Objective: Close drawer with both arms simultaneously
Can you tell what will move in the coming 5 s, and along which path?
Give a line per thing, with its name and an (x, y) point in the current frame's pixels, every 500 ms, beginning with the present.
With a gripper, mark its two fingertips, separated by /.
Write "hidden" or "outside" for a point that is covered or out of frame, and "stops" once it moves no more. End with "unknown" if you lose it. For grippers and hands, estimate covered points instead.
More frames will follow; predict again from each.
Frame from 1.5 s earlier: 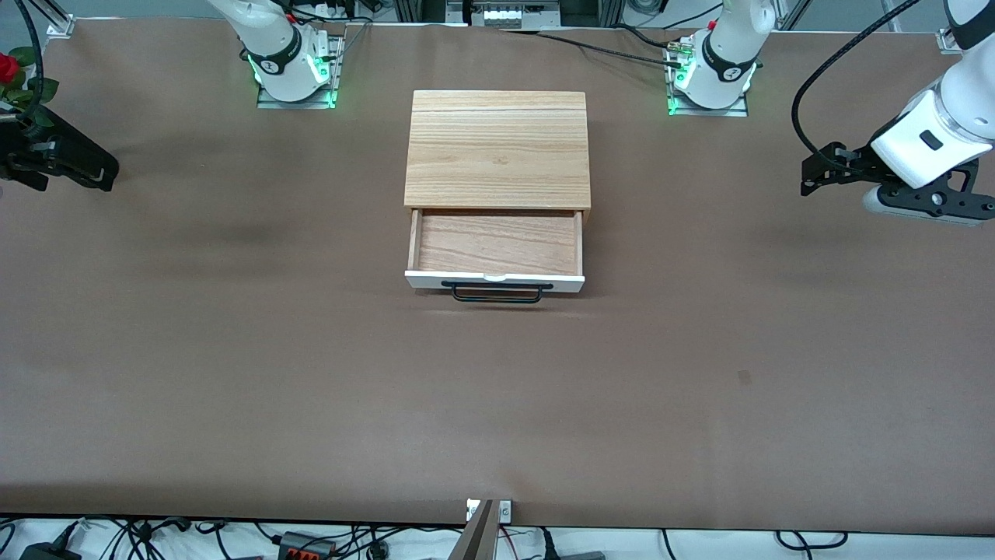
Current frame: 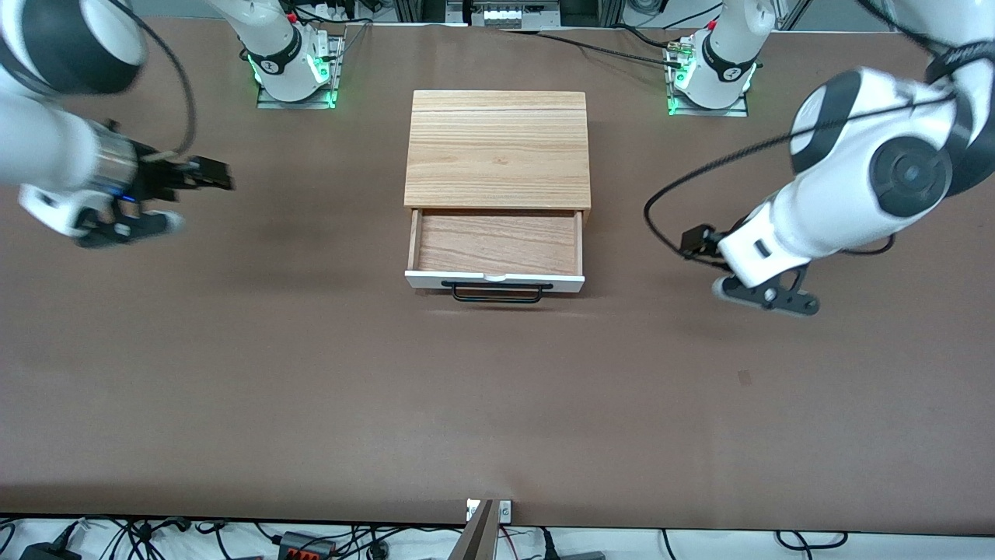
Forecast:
wooden drawer with white front and black handle: (496, 240) (496, 240) (496, 240) (496, 240) (496, 240) (497, 237) (497, 227) (497, 210) (497, 190) (497, 179) (497, 179)
robot's left gripper: (688, 255)/(741, 267) (625, 284)/(672, 297) (583, 295)/(628, 304) (571, 296)/(615, 306) (569, 293)/(612, 303) (569, 283)/(612, 293) (564, 273)/(607, 284) (561, 255)/(604, 267) (557, 238)/(598, 251) (559, 229)/(600, 242) (561, 224)/(603, 237)
robot's right gripper: (178, 195)/(228, 185) (273, 252)/(313, 242) (352, 292)/(389, 283) (403, 291)/(438, 281) (406, 296)/(442, 287) (406, 298)/(442, 289) (411, 284)/(446, 275) (413, 265)/(447, 256) (414, 244)/(448, 234) (415, 232)/(448, 222) (414, 231)/(448, 222)

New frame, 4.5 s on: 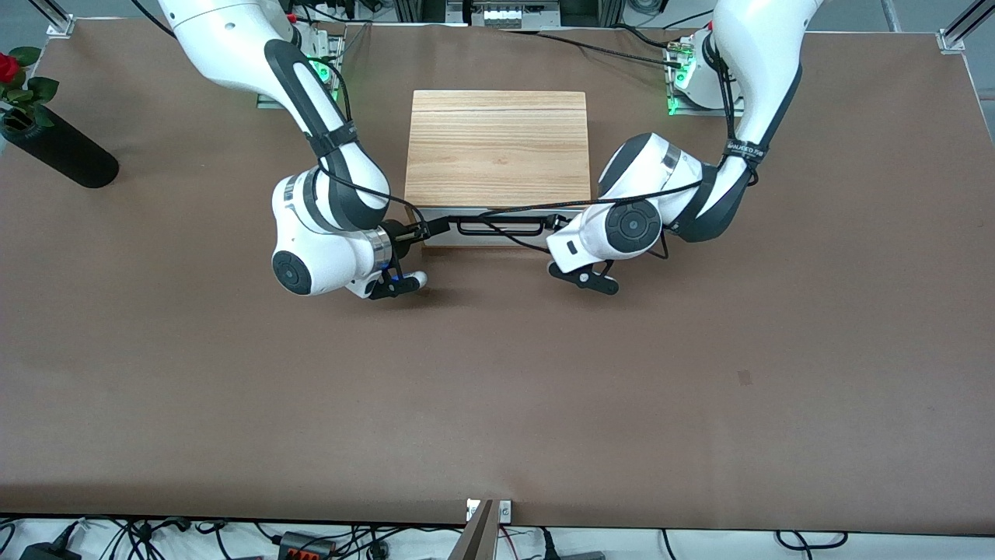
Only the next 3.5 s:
robot's left gripper: (559, 229)/(600, 242) (561, 224)/(603, 237) (567, 241)/(611, 253) (620, 269)/(667, 276) (758, 264)/(811, 274) (821, 261)/(877, 266) (818, 219)/(881, 225) (816, 194)/(878, 196)
robot's right gripper: (415, 232)/(448, 222) (414, 231)/(448, 222) (413, 232)/(446, 223) (367, 271)/(406, 256) (222, 259)/(276, 245) (77, 207)/(143, 204) (80, 193)/(139, 188) (86, 165)/(145, 167)

